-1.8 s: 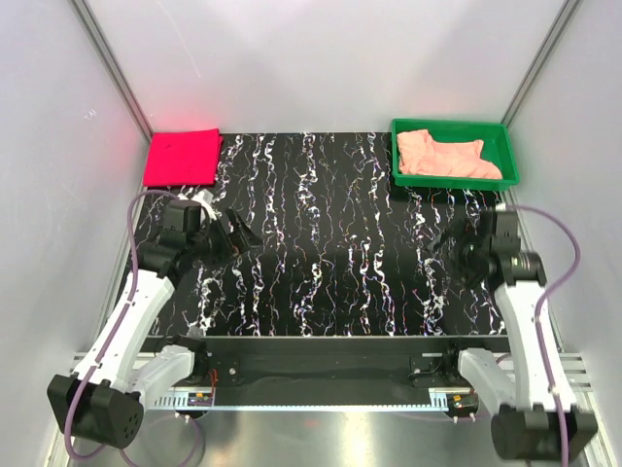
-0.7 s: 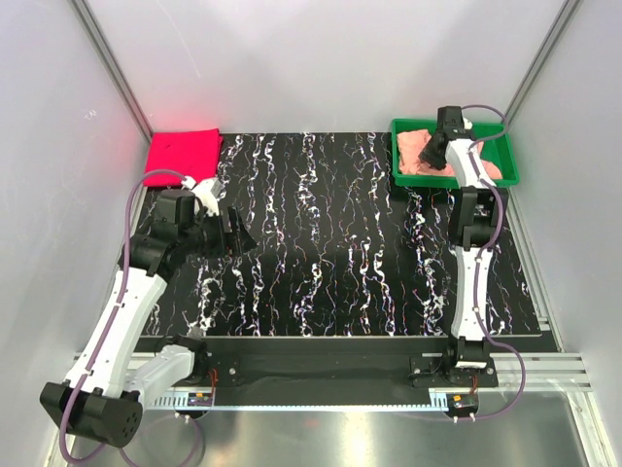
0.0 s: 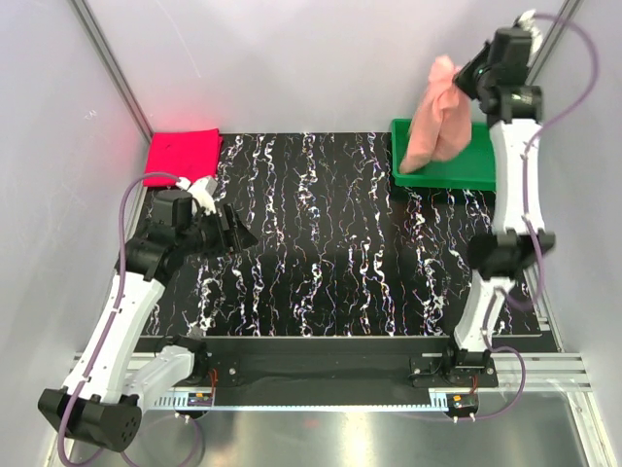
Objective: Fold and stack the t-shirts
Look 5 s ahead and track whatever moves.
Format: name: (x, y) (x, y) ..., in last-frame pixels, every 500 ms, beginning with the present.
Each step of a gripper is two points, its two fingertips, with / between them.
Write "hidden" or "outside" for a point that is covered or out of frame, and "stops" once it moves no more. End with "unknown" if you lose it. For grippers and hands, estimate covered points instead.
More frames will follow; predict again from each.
salmon pink t-shirt: (439, 121) (406, 216) (377, 291) (373, 280) (369, 270) (328, 203) (311, 219) (313, 232) (319, 244) (331, 277) (343, 277)
robot's left gripper: (235, 244)/(257, 240) (249, 240)/(274, 237) (307, 281)/(333, 287) (311, 281)/(335, 287) (317, 263)/(317, 263) (240, 166)/(240, 166) (242, 199)/(242, 199) (268, 208)/(268, 208) (214, 202)/(214, 202) (267, 201)/(267, 201) (256, 253)/(280, 257)
robot's right gripper: (455, 76)/(455, 76) (383, 175)/(405, 188) (400, 262)/(423, 273) (403, 256)/(415, 262) (406, 244)/(406, 244) (415, 137)/(415, 137) (408, 163)/(408, 163) (424, 176)/(424, 176) (438, 199)/(438, 199) (412, 191)/(412, 191) (406, 221)/(425, 234)

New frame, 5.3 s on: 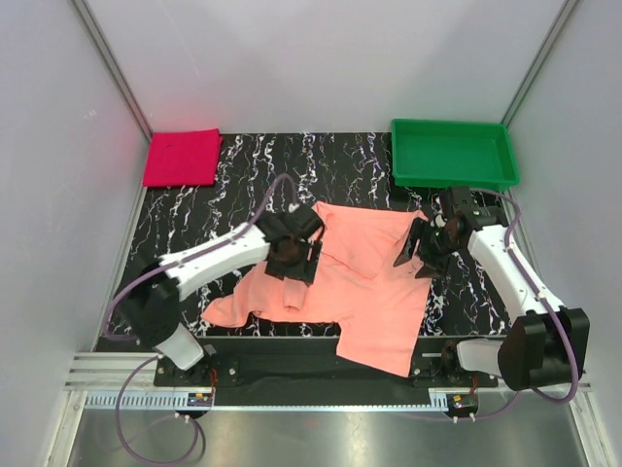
salmon pink t-shirt: (343, 277) (343, 277) (325, 272) (318, 272) (319, 271) (331, 265) (345, 258) (345, 258) (344, 258) (341, 257) (327, 255)
robot's left gripper: (284, 278)/(308, 283) (294, 287)/(294, 287) (200, 189)/(235, 185) (211, 289)/(237, 281) (239, 289)/(261, 281) (279, 226)/(300, 219) (222, 279)/(241, 267) (233, 284)/(246, 273) (235, 291)/(244, 283) (230, 284)/(230, 284) (210, 272)/(210, 272)
robot's right gripper: (395, 264)/(415, 275) (394, 266)/(413, 277) (394, 268)/(413, 278) (390, 275)/(405, 285) (399, 258)/(408, 265) (409, 208)/(423, 216) (402, 233)/(416, 242) (402, 241)/(416, 249) (401, 243)/(415, 252) (377, 278)/(391, 284) (377, 270)/(388, 274)

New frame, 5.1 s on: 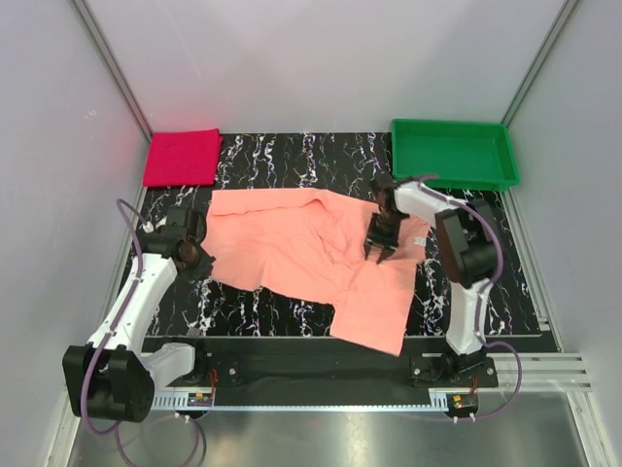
salmon pink t-shirt: (325, 255) (298, 232) (301, 232) (301, 232) (301, 232) (298, 222) (313, 197) (322, 200) (332, 243) (331, 254) (316, 201)
robot's left gripper: (207, 273)/(207, 273) (209, 270)/(209, 270) (213, 273)/(213, 273) (213, 272)/(213, 272) (213, 272)/(213, 272) (207, 258)/(207, 258) (179, 175)/(179, 175) (125, 142)/(125, 142) (50, 218)/(50, 218) (160, 150)/(160, 150) (103, 179)/(103, 179)
robot's right gripper: (367, 258)/(378, 262) (364, 246)/(385, 250) (389, 291)/(406, 301) (385, 293)/(396, 302) (385, 297)/(385, 297) (390, 247)/(390, 247) (405, 117)/(405, 117) (454, 88)/(454, 88) (564, 141)/(564, 141) (438, 75)/(438, 75) (492, 76)/(492, 76)

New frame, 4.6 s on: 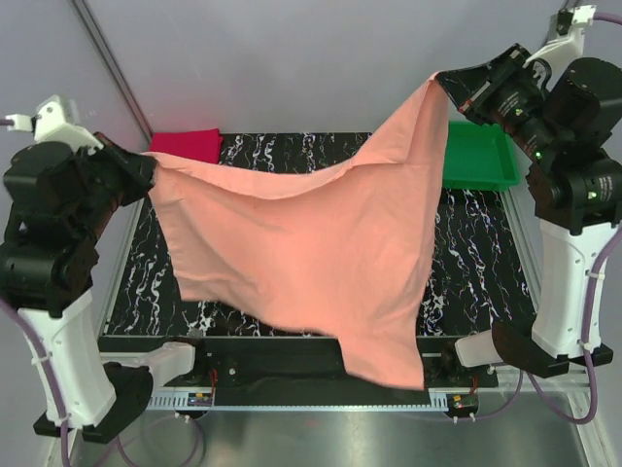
salmon pink t-shirt: (328, 240) (311, 186) (335, 252) (310, 255) (298, 246) stops
robot's left gripper: (151, 157)/(151, 157) (92, 191)/(92, 191) (73, 199)/(73, 199) (158, 211)/(158, 211) (174, 229)/(174, 229) (174, 224)/(174, 224) (175, 233)/(175, 233) (175, 236)/(175, 236) (178, 247)/(178, 247) (164, 258)/(180, 248) (176, 232)/(183, 226)
robot's right gripper: (441, 74)/(441, 74) (508, 93)/(508, 93) (509, 83)/(509, 83) (369, 113)/(369, 113) (352, 125)/(352, 125) (359, 144)/(359, 144) (373, 154)/(373, 154) (375, 180)/(375, 180) (376, 181)/(376, 181) (378, 187)/(378, 188) (371, 155)/(383, 159)

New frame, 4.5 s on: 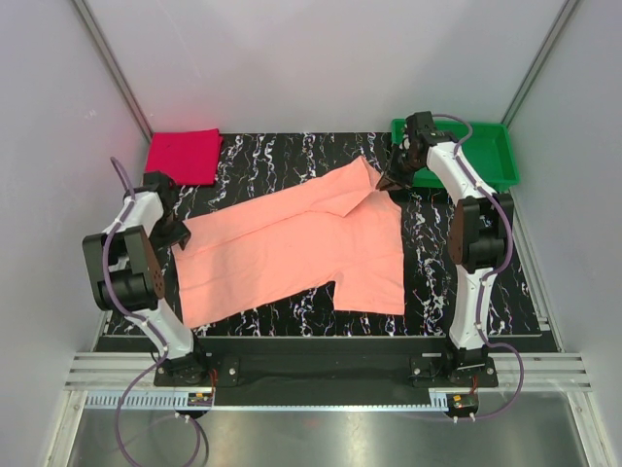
robot's left gripper: (162, 259)/(180, 248) (178, 232)/(184, 227) (183, 236)/(188, 232) (178, 237)/(182, 234) (179, 241)/(182, 238) (180, 242)/(184, 240) (180, 249)/(183, 247) stops
robot's right gripper: (378, 188)/(380, 189) (370, 151)/(382, 155) (356, 161)/(368, 165) (354, 162)/(362, 166) (355, 160)/(363, 164) (357, 159)/(364, 162) (362, 153)/(362, 153) (372, 152)/(373, 153) (360, 151)/(368, 155) (353, 158)/(356, 159) (366, 153)/(366, 153)

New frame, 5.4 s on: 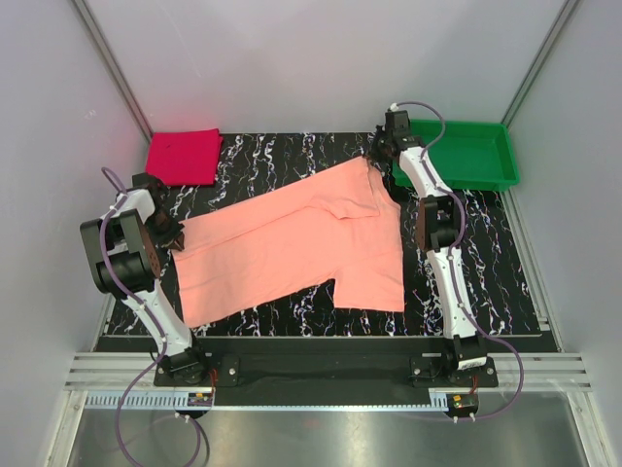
robot's left gripper: (179, 249)/(181, 248) (179, 245)/(180, 243) (166, 239)/(183, 223) (188, 266)/(199, 256) (185, 311)/(195, 295) (181, 319)/(188, 305) (187, 312)/(189, 308) (189, 309)/(189, 309) stops
robot's right gripper: (365, 156)/(365, 156) (366, 158)/(366, 158) (364, 150)/(371, 154) (371, 128)/(385, 136) (356, 242)/(371, 247) (363, 256)/(378, 261) (382, 262)/(398, 270) (388, 277)/(399, 284) (386, 275)/(393, 280) (397, 275)/(397, 275) (399, 256)/(399, 256)

